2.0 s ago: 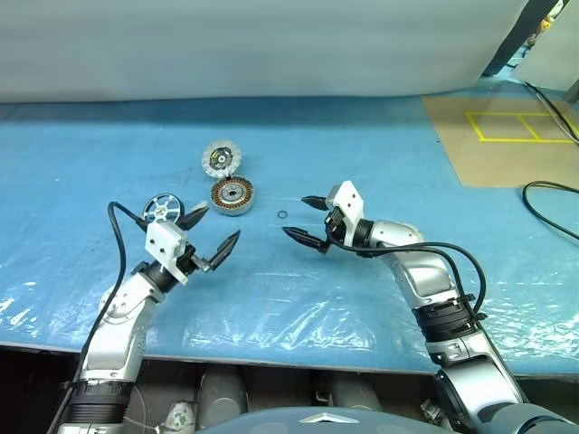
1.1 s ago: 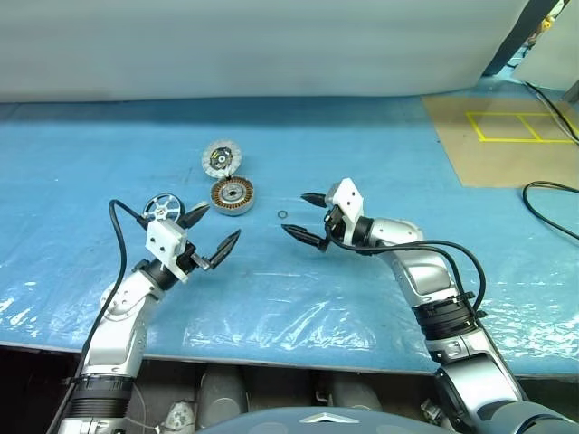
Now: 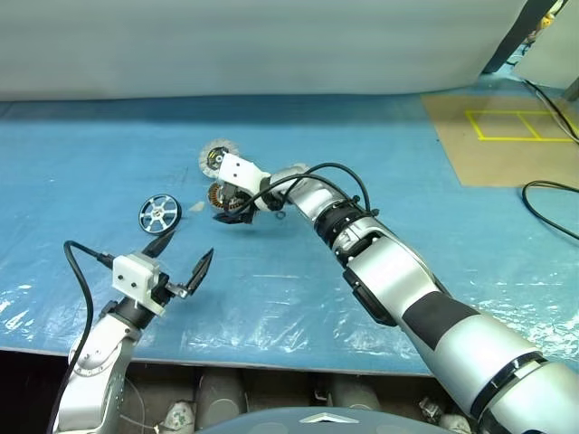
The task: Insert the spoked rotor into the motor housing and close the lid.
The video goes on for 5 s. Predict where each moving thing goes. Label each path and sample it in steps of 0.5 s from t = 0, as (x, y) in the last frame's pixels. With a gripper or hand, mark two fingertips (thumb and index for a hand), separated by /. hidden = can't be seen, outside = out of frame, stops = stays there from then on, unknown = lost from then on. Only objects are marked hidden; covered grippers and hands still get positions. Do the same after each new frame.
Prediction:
motor housing with copper coils: (233, 195) (233, 195) (233, 195) (233, 195) (237, 196) (227, 226) stops
round silver motor lid: (222, 159) (222, 159) (222, 159) (221, 159) (206, 164) (194, 194) (193, 199) stops
small dark washer: (282, 214) (282, 214) (282, 214) (282, 214) (282, 214) (282, 214) hidden hidden (282, 214) (278, 212) (249, 192)
left gripper: (175, 229)/(214, 248) (167, 232)/(207, 249) (168, 230)/(209, 247) (170, 228)/(211, 245) (171, 227)/(211, 246) (177, 221)/(214, 241) (182, 219)/(219, 239) (185, 223)/(221, 245) (189, 230)/(223, 254) (188, 232)/(222, 256) (184, 232)/(219, 255)
right gripper: (220, 185)/(213, 217) (224, 190)/(220, 222) (228, 189)/(226, 219) (233, 188)/(232, 216) (234, 187)/(232, 213) (224, 216)/(228, 240) (227, 219)/(232, 261) (258, 211)/(254, 243) (288, 204)/(272, 226) (287, 207)/(274, 224) (284, 208)/(280, 214)

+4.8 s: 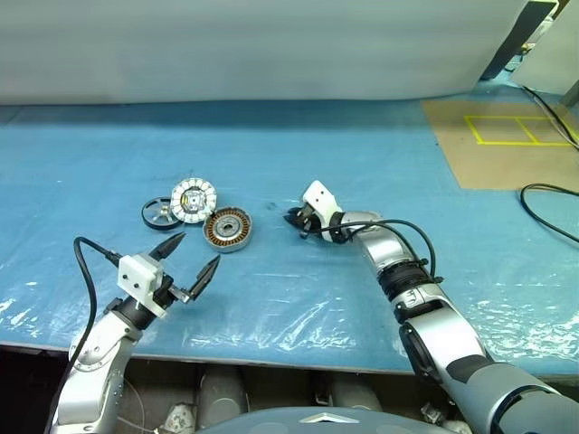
small dark washer: (271, 206) (225, 176) (225, 176) (225, 176) (225, 176) (225, 176) (225, 176) (225, 176) (225, 176) (247, 191) (277, 211)
left gripper: (185, 232)/(220, 255) (182, 232)/(217, 254) (182, 228)/(218, 250) (181, 224)/(218, 246) (183, 219)/(220, 241) (185, 212)/(223, 234) (187, 207)/(224, 229) (189, 208)/(224, 231) (192, 210)/(225, 233) (195, 210)/(228, 234) (198, 213)/(230, 237)
right gripper: (287, 212)/(283, 217) (280, 203)/(276, 210) (240, 183)/(236, 193) (222, 175)/(218, 187) (239, 166)/(225, 187) (258, 166)/(240, 195) (269, 177)/(252, 207) (281, 186)/(263, 217) (290, 189)/(272, 220) stops
human hand: outside outside outside outside outside outside outside (136, 149)/(160, 150) (181, 161)/(202, 164) (200, 153)/(222, 156) (185, 131)/(212, 132)

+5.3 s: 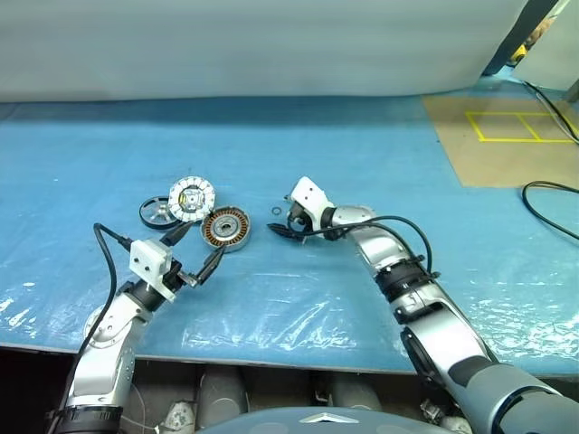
small dark washer: (277, 211) (277, 211) (279, 211) (265, 208) (226, 205) (224, 223) stops
left gripper: (194, 220)/(226, 244) (186, 222)/(221, 245) (185, 220)/(221, 244) (169, 222)/(206, 242) (164, 235)/(202, 255) (166, 236)/(204, 256) (166, 234)/(205, 254) (168, 231)/(206, 251) stops
right gripper: (284, 198)/(267, 225) (281, 198)/(264, 224) (280, 205)/(270, 220) (264, 205)/(261, 211) (228, 200)/(223, 209) (223, 219)/(219, 226) (223, 221)/(220, 228) (225, 221)/(221, 228) (225, 218)/(219, 233) (227, 213)/(220, 229) (228, 215)/(225, 220)

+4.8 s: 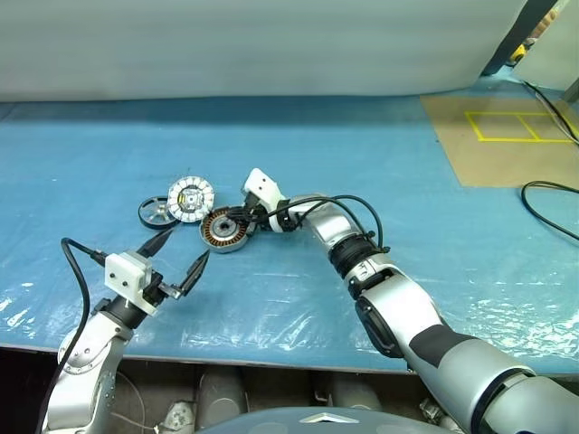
left gripper: (173, 230)/(210, 250) (173, 231)/(210, 251) (157, 212)/(195, 229) (138, 200)/(175, 214) (129, 182)/(158, 203) (136, 182)/(158, 206) (146, 187)/(162, 212) (153, 192)/(166, 218) (157, 194)/(163, 216) (160, 197)/(166, 221) (160, 198)/(163, 223)
right gripper: (229, 211)/(225, 215) (226, 222)/(223, 227) (225, 205)/(223, 209) (223, 188)/(221, 192) (233, 192)/(230, 195) (237, 193)/(235, 197) (241, 195)/(238, 198) stops

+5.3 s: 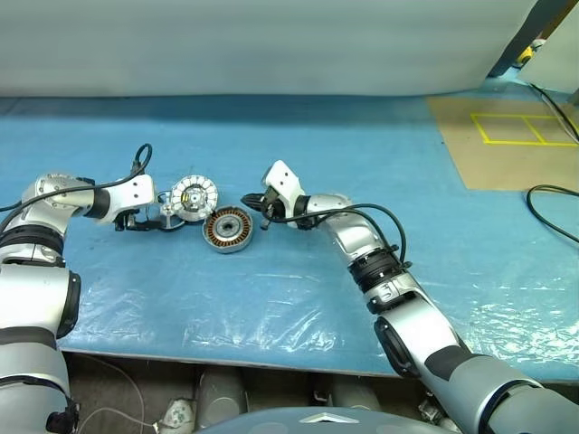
spoked rotor: (166, 212) (164, 212) (161, 211) (161, 211) (161, 212) (162, 212) (162, 212) (163, 212) (164, 213) (162, 213) (168, 199)
left gripper: (159, 199)/(162, 224) (153, 197)/(158, 223) (148, 193)/(153, 216) (150, 187)/(155, 210) (155, 191)/(158, 214) (156, 195)/(158, 219) (154, 199)/(157, 223) (155, 202)/(157, 223) (157, 206)/(159, 220) (160, 214)/(159, 223) (165, 198)/(165, 210)

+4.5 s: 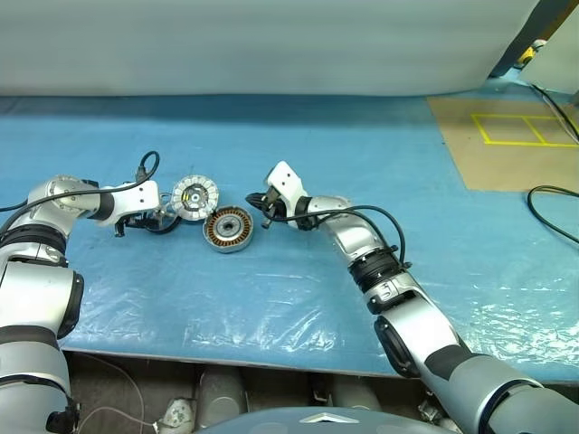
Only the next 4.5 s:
spoked rotor: (162, 213) (168, 199) (174, 184) (184, 175) (204, 190) (213, 203) (219, 207) (216, 209) (217, 213) (219, 216)
left gripper: (160, 214)/(159, 223) (165, 198)/(165, 210) (170, 183)/(172, 198) (178, 173)/(181, 190) (196, 188)/(200, 205) (205, 201)/(209, 218) (212, 204)/(217, 220) (209, 206)/(213, 222) (208, 210)/(213, 226) (210, 214)/(215, 230)
right gripper: (247, 196)/(244, 200) (249, 200)/(246, 204) (250, 204)/(248, 208) (252, 207)/(249, 212) stops

